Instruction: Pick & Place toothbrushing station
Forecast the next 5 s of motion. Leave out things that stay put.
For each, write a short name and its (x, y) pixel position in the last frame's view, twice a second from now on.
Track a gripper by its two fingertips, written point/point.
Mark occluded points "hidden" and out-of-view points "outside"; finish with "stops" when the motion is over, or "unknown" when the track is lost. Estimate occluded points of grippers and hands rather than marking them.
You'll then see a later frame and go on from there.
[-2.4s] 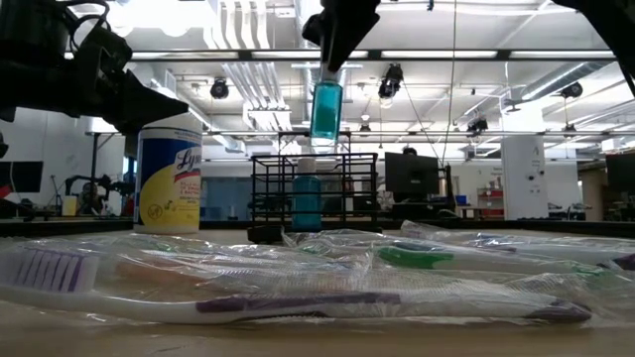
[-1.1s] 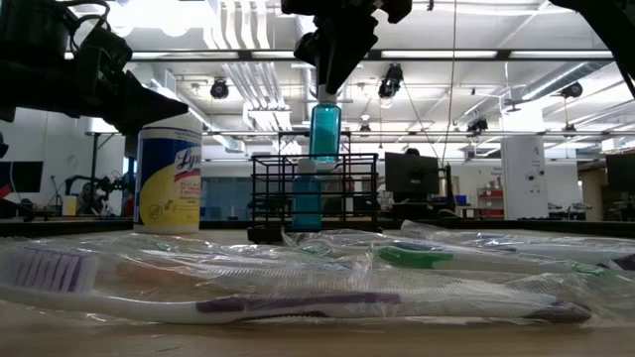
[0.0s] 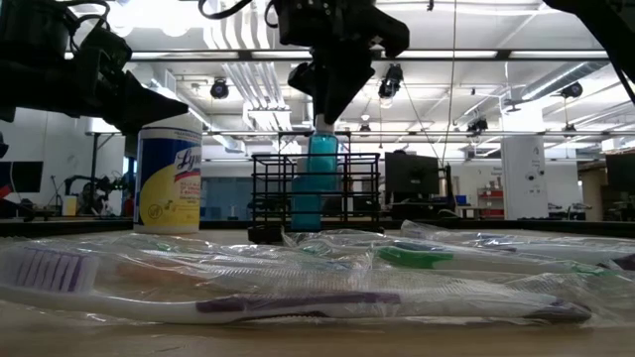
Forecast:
small blue mouthwash bottle: (322, 155) (327, 170) (328, 188) (328, 194) (325, 194) stops
robot's left gripper: (184, 114)/(184, 113) (184, 114)/(184, 114) (184, 114)/(184, 113) (184, 116)/(183, 115) (183, 118)/(183, 118) (183, 118)/(183, 118) (183, 118)/(183, 117) (183, 114)/(183, 114) (181, 101)/(181, 100) stops
robot's right gripper: (325, 122)/(318, 125) (331, 138)/(322, 140) (329, 156)/(320, 157) (329, 165)/(320, 166) (327, 160)/(311, 162) (328, 133)/(311, 138) (303, 15)/(294, 26) outside outside (469, 30)/(468, 31) (476, 37)/(476, 37)

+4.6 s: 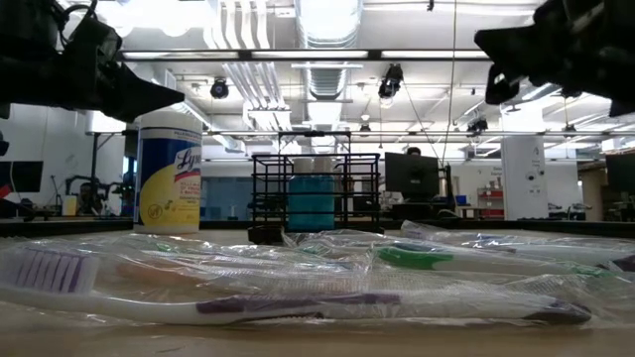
wrapped blue toothbrush: (521, 242) (521, 242) (521, 242) (521, 242) (521, 242) (521, 242) (521, 242) (521, 242) (521, 242) (518, 243) (466, 115)
robot's left gripper: (180, 103)/(180, 102) (180, 104)/(180, 103) (180, 101)/(180, 101) (179, 107)/(179, 106) (177, 120)/(176, 119) stops
robot's right gripper: (477, 35)/(476, 35) (476, 38)/(475, 38) (452, 49)/(452, 49) (445, 56)/(444, 56) (442, 102)/(438, 120) (467, 202)/(471, 201) (471, 206)/(473, 206) (449, 218)/(462, 220) (482, 260)/(490, 256) (485, 252)/(485, 252) (405, 83)/(405, 84)

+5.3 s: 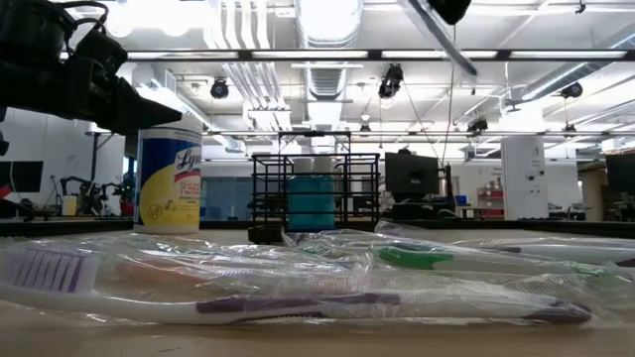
wrapped blue toothbrush: (429, 18) (458, 11) (482, 32) (500, 51) (507, 56) (500, 24) (426, 7) (384, 31) (354, 63) (367, 94) (356, 125)
robot's left gripper: (176, 121)/(176, 121) (176, 121)/(176, 121) (177, 119)/(177, 119) (178, 114)/(178, 114) (178, 114)/(178, 114) (178, 113)/(178, 113) (179, 111)/(179, 111) stops
robot's right gripper: outside outside (487, 4)/(487, 5) (505, 23)/(505, 24) (513, 27)/(513, 28) (510, 1)/(510, 1) outside outside (352, 36)/(352, 37) (364, 62)/(364, 62) (349, 95)/(348, 95)

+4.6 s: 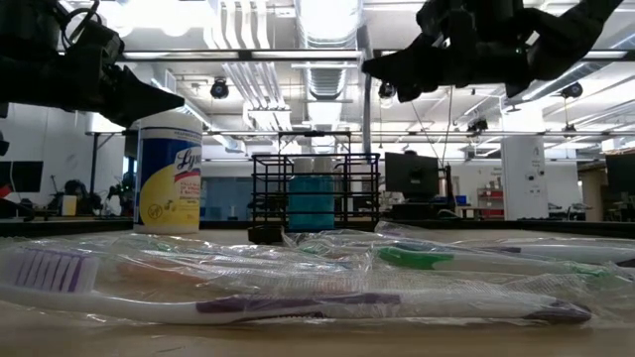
wrapped blue toothbrush: (366, 99) (352, 135) (347, 157) stops
robot's left gripper: (180, 107)/(180, 107) (180, 109)/(180, 109) (180, 109)/(180, 109) (180, 109)/(180, 109) (180, 105)/(180, 105) (180, 105)/(180, 105) (180, 102)/(180, 102) (174, 72)/(173, 72) (138, 78)/(108, 61) (169, 157)/(136, 152) (165, 208)/(122, 212)
robot's right gripper: (362, 67)/(362, 67) (345, 104)/(345, 104) (338, 134)/(338, 134) (342, 123)/(341, 126) (361, 61)/(358, 72) outside (495, 28)/(495, 28) (491, 48)/(491, 48) (490, 52)/(490, 52) (491, 53)/(490, 53) (489, 57)/(489, 57)

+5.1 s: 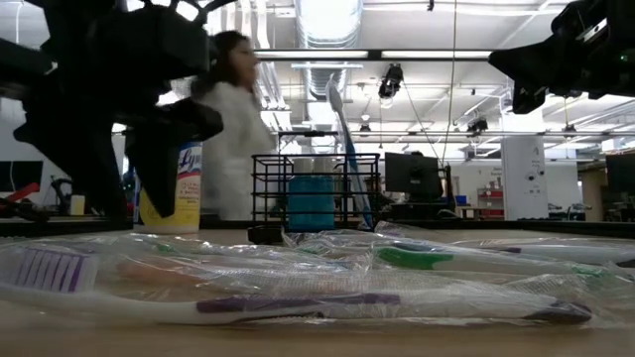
wrapped teal toothbrush: (236, 257) (236, 257) (224, 253) (258, 164) (270, 67) (289, 12) hidden (287, 11) (310, 5) hidden hidden
wrapped purple toothbrush: (290, 299) (292, 300) (302, 313) stops
robot's left gripper: (173, 205)/(129, 209) (189, 263)/(143, 276) (173, 264)/(168, 265) (208, 170)/(207, 171) (238, 48)/(237, 49) (251, 4)/(251, 4) outside outside outside stops
robot's right gripper: (489, 57)/(489, 57) (489, 57)/(489, 57) (490, 51)/(490, 51) (492, 40)/(492, 40) outside outside outside outside outside outside outside

